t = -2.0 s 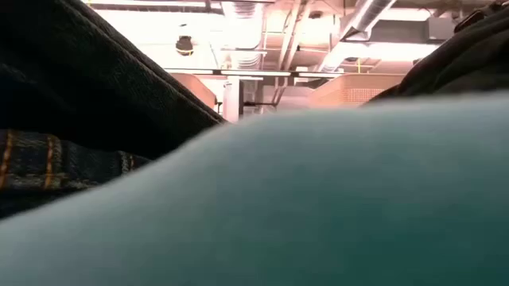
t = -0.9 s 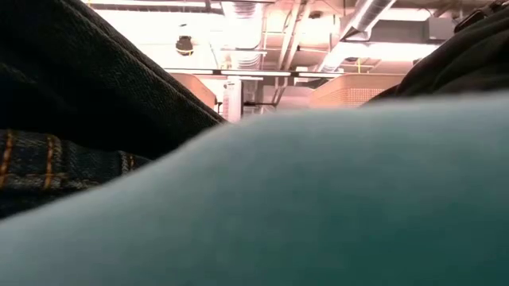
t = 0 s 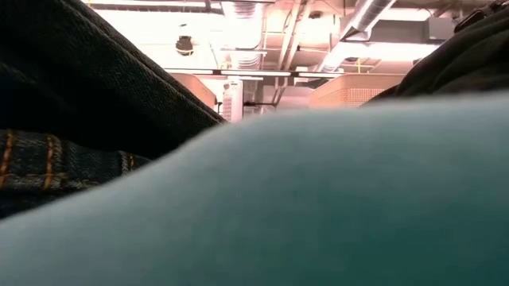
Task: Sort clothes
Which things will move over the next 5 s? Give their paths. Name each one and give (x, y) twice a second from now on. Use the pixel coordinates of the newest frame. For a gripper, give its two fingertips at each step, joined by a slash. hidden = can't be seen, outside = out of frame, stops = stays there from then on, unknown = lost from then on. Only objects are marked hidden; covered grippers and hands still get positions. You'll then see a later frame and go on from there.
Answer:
dark blue jeans: (84, 111) (84, 111) (84, 111) (84, 111) (84, 111) (84, 111) (84, 111) (86, 110) (88, 109) (88, 102) (84, 89)
robot's left gripper: (134, 70)/(134, 70) (135, 16)/(135, 16) outside outside outside outside outside outside outside outside outside
robot's right gripper: (413, 63)/(411, 65) (413, 63)/(411, 65) (413, 55)/(411, 57) (420, 39)/(418, 41) (422, 37)/(419, 40) (422, 38)/(419, 40) (422, 38)/(419, 41) (422, 39)/(419, 42) (422, 45)/(419, 48) (421, 35)/(419, 38) (421, 37)/(419, 39)

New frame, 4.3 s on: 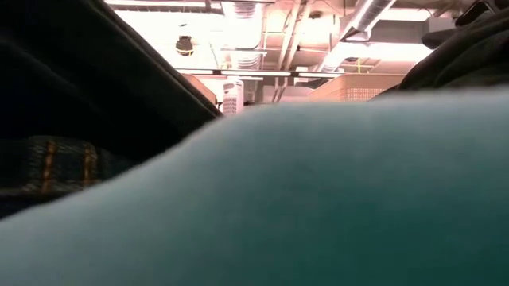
dark blue jeans: (89, 107) (86, 94) (82, 81) (78, 68) (67, 60) (67, 50) (72, 42) (87, 42) (105, 53) (107, 68) (106, 86)
robot's left gripper: outside outside outside outside outside outside outside outside outside outside (161, 20)/(162, 22)

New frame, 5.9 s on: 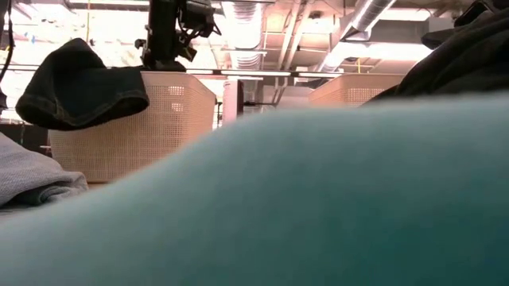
robot's left gripper: (151, 87)/(154, 91) (158, 93)/(169, 95) (155, 58)/(169, 56) (146, 29)/(159, 19) (99, 28)/(116, 20) (100, 28)/(114, 20) (116, 40)/(123, 33) (122, 37)/(112, 26) (127, 36)/(105, 26) (146, 73)/(122, 68) (150, 85)/(129, 82)

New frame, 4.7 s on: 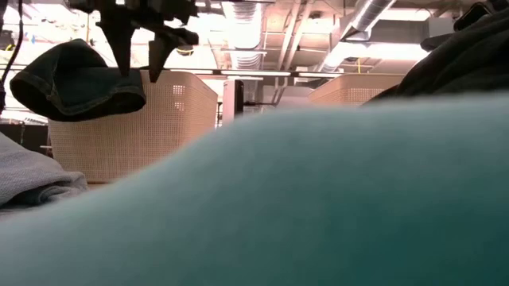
dark blue jeans: (100, 104) (100, 104) (100, 104) (101, 106) (102, 106) (102, 107) (103, 108) (103, 108) (103, 109) (94, 103) (89, 100)
beige perforated laundry basket: (131, 126) (131, 126) (131, 126) (131, 126) (131, 126) (131, 126) (131, 126) (131, 126) (130, 126) (117, 121) (110, 118)
robot's left gripper: (148, 81)/(124, 76) (146, 74)/(132, 72) (128, 13)/(130, 8) (86, 54)/(92, 52) (91, 41)/(107, 36) (88, 42)/(105, 36) (105, 58)/(113, 58) (120, 74)/(120, 80) (117, 78)/(117, 79) (108, 67)/(108, 67) (107, 65)/(107, 64)

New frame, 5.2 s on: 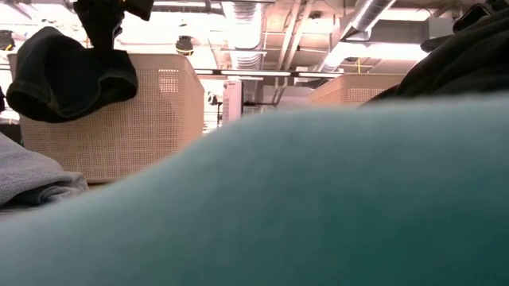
dark blue jeans: (89, 100) (103, 89) (123, 81) (124, 101) (123, 114) stops
black garment: (457, 79) (457, 79) (457, 79) (457, 79) (457, 79) (457, 79) (457, 79) (457, 79) (457, 79) (458, 82) (460, 90)
robot's left gripper: (106, 65)/(106, 63) (123, 34)/(123, 32) outside (131, 48)/(134, 50) (169, 19)/(178, 9) outside outside (174, 1)/outside (173, 1)/outside (174, 1)/outside (164, 7)/outside
robot's right gripper: (421, 43)/(419, 46) (421, 43)/(419, 46) (421, 43)/(419, 46) (421, 43)/(419, 46) (425, 1)/(422, 4) outside outside outside outside (417, 49)/(397, 76) (420, 141)/(402, 147)

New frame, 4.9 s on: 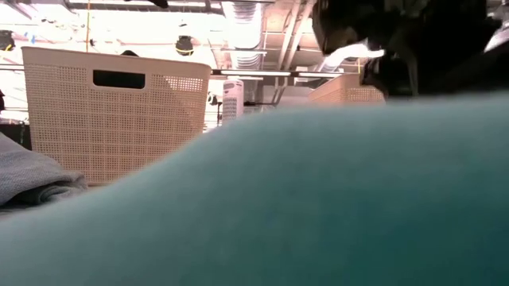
black garment: (460, 91) (461, 89) (408, 72) (341, 67) (273, 71) (216, 77) (200, 87) (184, 97) (181, 98) stops
robot's left gripper: (166, 7)/outside (161, 4)/outside outside outside outside outside outside outside outside outside outside
robot's right gripper: (422, 135)/(403, 142) (406, 135)/(405, 136) outside outside outside outside outside (157, 14)/(157, 14) (135, 44)/(140, 49) outside (205, 22)/(216, 35)

